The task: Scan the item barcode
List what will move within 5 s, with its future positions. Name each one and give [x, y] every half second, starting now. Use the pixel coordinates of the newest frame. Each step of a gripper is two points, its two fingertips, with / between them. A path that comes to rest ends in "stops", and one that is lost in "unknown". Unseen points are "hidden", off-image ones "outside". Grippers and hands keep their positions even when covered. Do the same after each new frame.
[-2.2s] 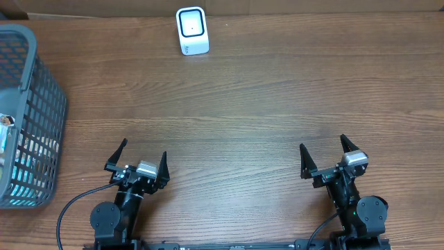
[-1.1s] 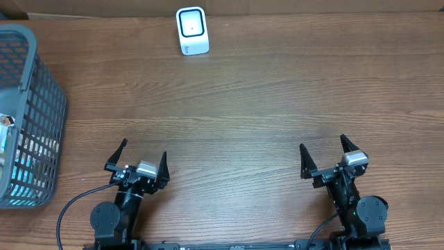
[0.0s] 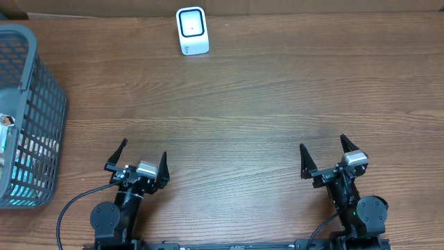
robot's left gripper: [127, 140]/[164, 152] [127, 140]/[164, 152] [127, 140]/[164, 152] [127, 140]/[164, 152] [127, 140]/[164, 152] [127, 140]/[164, 152] [127, 140]/[164, 152] [128, 140]/[165, 152] [124, 136]/[164, 147] [121, 101]/[161, 115] [123, 85]/[160, 91]

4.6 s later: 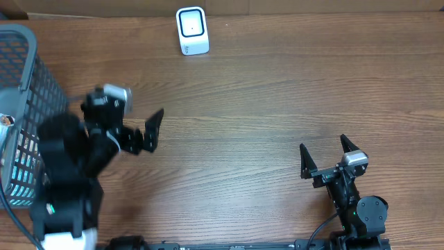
robot's left gripper: [121, 95]/[161, 108] [125, 85]/[161, 91] [91, 64]/[129, 56] outside outside outside outside outside outside outside outside

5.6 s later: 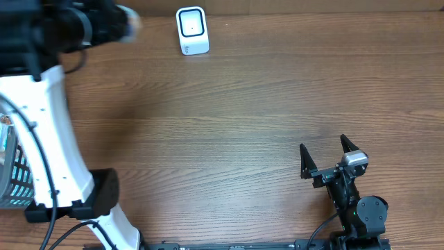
jar with green lid: [125, 24] [191, 63] [212, 98] [227, 114] [228, 116] [226, 118] stops
robot's left gripper: [107, 28]/[131, 20] [176, 60]/[200, 59] [204, 93]/[225, 93] [216, 113]/[235, 114] [218, 113]/[236, 114] [216, 114]/[238, 114] [215, 95]/[246, 95] [164, 62]/[201, 57] outside/[33, 56] outside outside

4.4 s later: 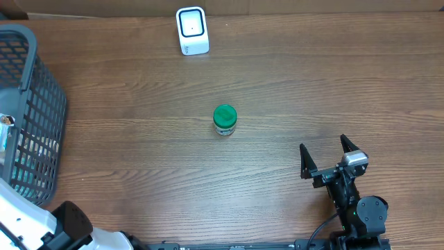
teal plastic pouch: [19, 174] [19, 174] [19, 174] [19, 174] hidden hidden hidden hidden [59, 86] [159, 117] [181, 126]
robot's left gripper: outside outside [4, 183]/[21, 154] [12, 188]/[33, 161] [23, 177]/[28, 171] [24, 175]/[24, 175] [15, 161]/[15, 161] outside [77, 84]/[77, 84] [175, 113]/[175, 113] [192, 121]/[192, 121]

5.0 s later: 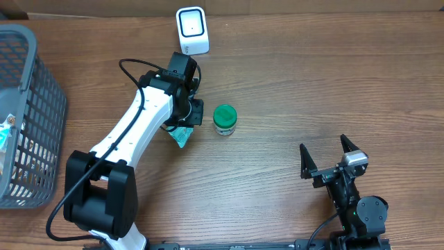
teal plastic pouch: [181, 126] [192, 126] [198, 126] stops
robot's left gripper: [192, 121]/[192, 121] [193, 122]/[203, 122] [189, 121]/[206, 119] [160, 76]/[187, 72] [38, 67]/[73, 48] outside outside outside/[5, 120] outside/[12, 122] outside/[10, 130] [10, 131]/[11, 130]

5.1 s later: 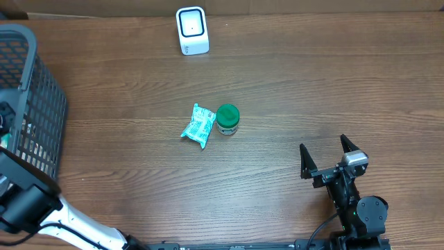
small teal tissue pack: [2, 136] hidden [105, 92] [168, 125] [176, 128] stops
robot's left gripper: [8, 127]/[8, 127] outside [116, 83]/[116, 83] [173, 117]/[173, 117] [170, 122]/[184, 119] [160, 88]/[187, 83] [39, 58]/[83, 35] outside outside outside/[10, 97] outside/[15, 99]

